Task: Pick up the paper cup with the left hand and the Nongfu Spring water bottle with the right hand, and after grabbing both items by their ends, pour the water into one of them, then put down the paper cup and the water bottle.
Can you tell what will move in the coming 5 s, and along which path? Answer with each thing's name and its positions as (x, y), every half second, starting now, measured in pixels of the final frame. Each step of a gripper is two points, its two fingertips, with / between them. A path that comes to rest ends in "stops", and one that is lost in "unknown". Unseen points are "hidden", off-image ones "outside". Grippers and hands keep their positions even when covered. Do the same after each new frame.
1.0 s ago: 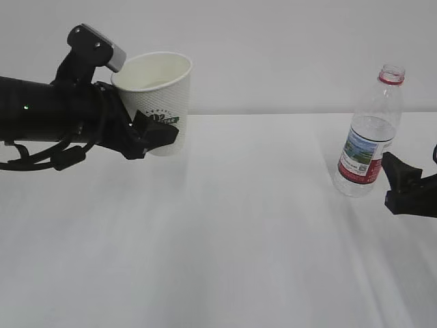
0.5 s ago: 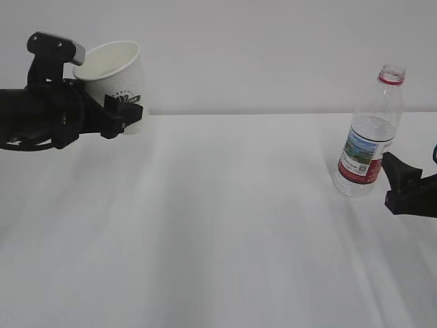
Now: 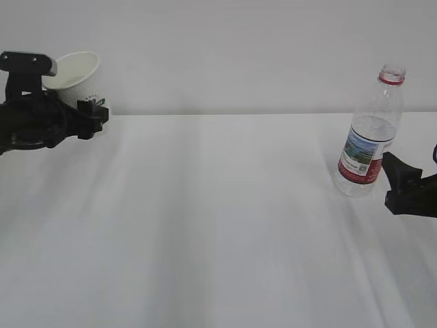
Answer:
white paper cup: (78, 92) (63, 114) (63, 122) (63, 130) stops
robot's left gripper: (75, 108)/(101, 111) (57, 131)/(84, 130) (54, 147)/(80, 145) (52, 148)/(83, 148) (49, 149)/(86, 148) (40, 147)/(78, 146) (26, 145)/(66, 145) outside/(39, 116) outside outside outside
robot's right gripper: (388, 165)/(431, 156) (388, 165)/(431, 156) (387, 165)/(431, 156) (385, 166)/(428, 156) (384, 166)/(428, 156) (384, 166)/(428, 156) (384, 166)/(428, 156) (398, 143)/outside (427, 120)/outside outside outside

